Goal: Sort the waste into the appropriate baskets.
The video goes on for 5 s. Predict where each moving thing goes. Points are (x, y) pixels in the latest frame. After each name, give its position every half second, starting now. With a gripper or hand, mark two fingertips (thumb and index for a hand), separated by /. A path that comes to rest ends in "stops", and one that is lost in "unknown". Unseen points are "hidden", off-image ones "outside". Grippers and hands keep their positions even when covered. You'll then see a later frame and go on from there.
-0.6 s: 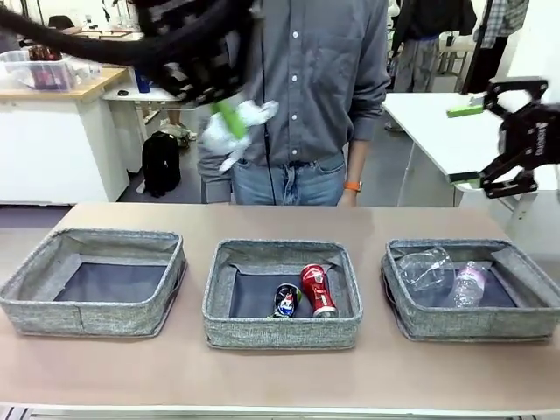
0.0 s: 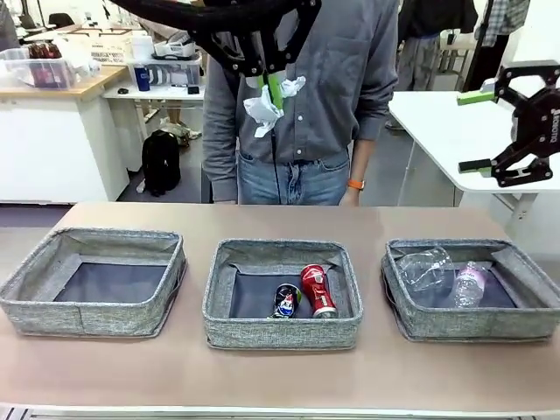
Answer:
crumpled white paper: (271, 104) (270, 98) (268, 92) (267, 87) (267, 87) (268, 87) (268, 87) (268, 87) (268, 87) (227, 116) (163, 163)
hand on the left: outside outside outside outside outside outside (239, 121)/(230, 131) (211, 152)/(191, 163) (183, 183)/(151, 195) (172, 196)/(136, 209) (171, 197)/(136, 210)
hand on the right: (339, 218)/(343, 233) (336, 217)/(340, 232) (333, 216)/(337, 231) (331, 215)/(334, 230) (330, 216)/(334, 231) stops
robot's left gripper: (282, 103)/(281, 103) (281, 83)/(279, 84) (282, 86)/(280, 86) (281, 86)/(279, 86) (281, 86)/(279, 86) (281, 86)/(280, 86) (281, 86)/(280, 86) (281, 86)/(280, 86) (281, 86)/(280, 86) (248, 101)/(247, 101) (149, 186)/(148, 186)

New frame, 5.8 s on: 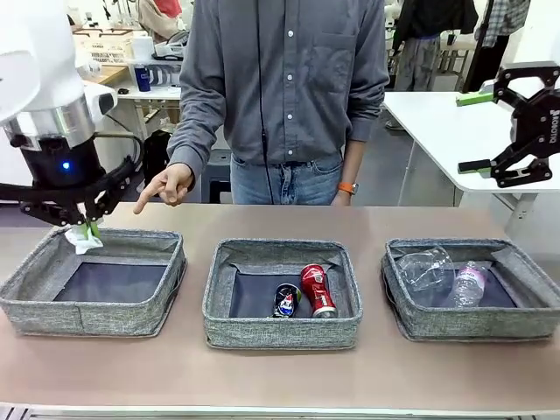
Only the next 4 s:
crumpled white paper: (85, 237) (105, 234) (125, 231) (130, 245) (143, 292) stops
hand on the left: (171, 199)/(136, 213) (170, 199)/(136, 213) (170, 200)/(136, 214) (169, 200)/(136, 214) (169, 199)/(136, 213) (181, 195)/(158, 207) (235, 185)/(242, 190) outside outside
hand on the right: (329, 220)/(333, 234) (329, 220)/(332, 234) (328, 220)/(332, 234) (328, 219)/(331, 234) (327, 219)/(330, 234) (324, 219)/(327, 233) (317, 218)/(321, 233) (319, 219)/(323, 234) (321, 220)/(325, 235)
robot's left gripper: (89, 237)/(88, 238) (85, 229)/(83, 229) (129, 228)/(128, 229) (148, 229)/(108, 236) (150, 226)/(99, 234) (184, 205)/(138, 225) (156, 145)/(147, 195) (161, 153)/(149, 200) (161, 153)/(148, 200)

